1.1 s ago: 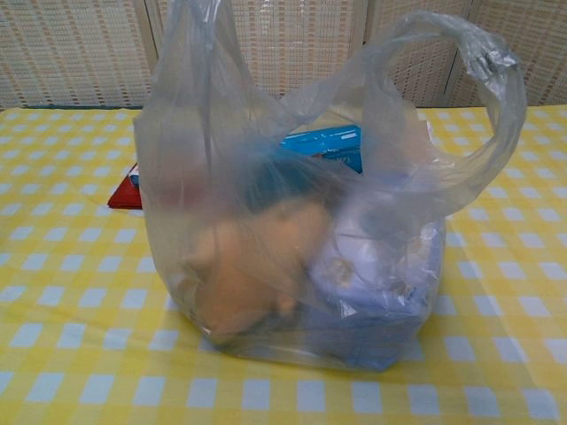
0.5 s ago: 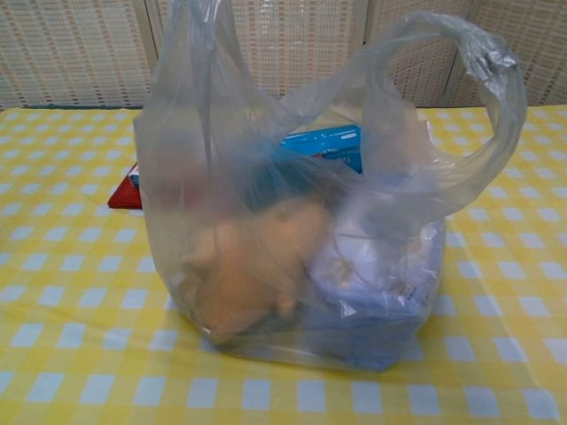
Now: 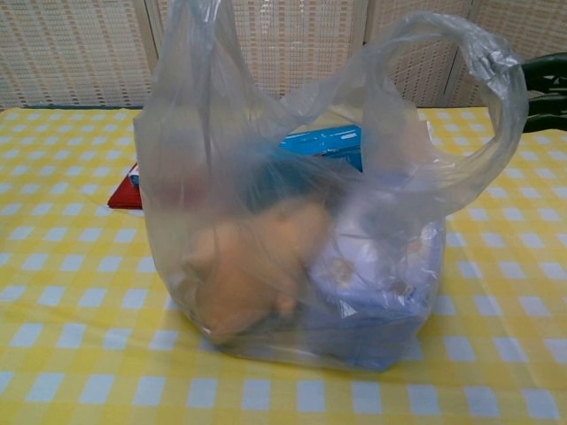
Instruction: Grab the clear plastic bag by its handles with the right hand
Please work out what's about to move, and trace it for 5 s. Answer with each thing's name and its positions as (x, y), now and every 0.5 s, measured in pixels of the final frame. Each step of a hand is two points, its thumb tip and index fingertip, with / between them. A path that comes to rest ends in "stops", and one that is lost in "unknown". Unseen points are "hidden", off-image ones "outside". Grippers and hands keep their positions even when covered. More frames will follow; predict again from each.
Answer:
filled clear plastic bag: (299, 205) (299, 205) (299, 205) (299, 205) (299, 205) (297, 205) (295, 206) (292, 207) (290, 207) (288, 207) (284, 206)
black five-fingered robot hand: (565, 170)/(502, 71) (553, 171)/(455, 58) (531, 174)/(415, 50) (504, 165)/(378, 51) (494, 151)/(364, 32) (471, 109)/(327, 24) (413, 111)/(283, 28) (352, 136)/(241, 33) (304, 143)/(206, 27) (259, 139)/(176, 25) (214, 130)/(136, 15)

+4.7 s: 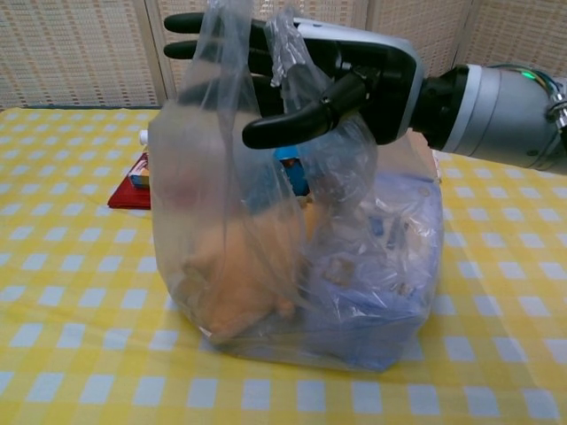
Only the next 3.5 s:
filled clear plastic bag: (287, 207) (282, 205) (274, 202) (268, 197) (276, 182) (291, 162) (303, 157) (304, 139)
black five-fingered robot hand: (244, 136)/(165, 22) (194, 125)/(117, 9) (147, 99)/(80, 2) (118, 42)/(73, 0) outside outside outside outside

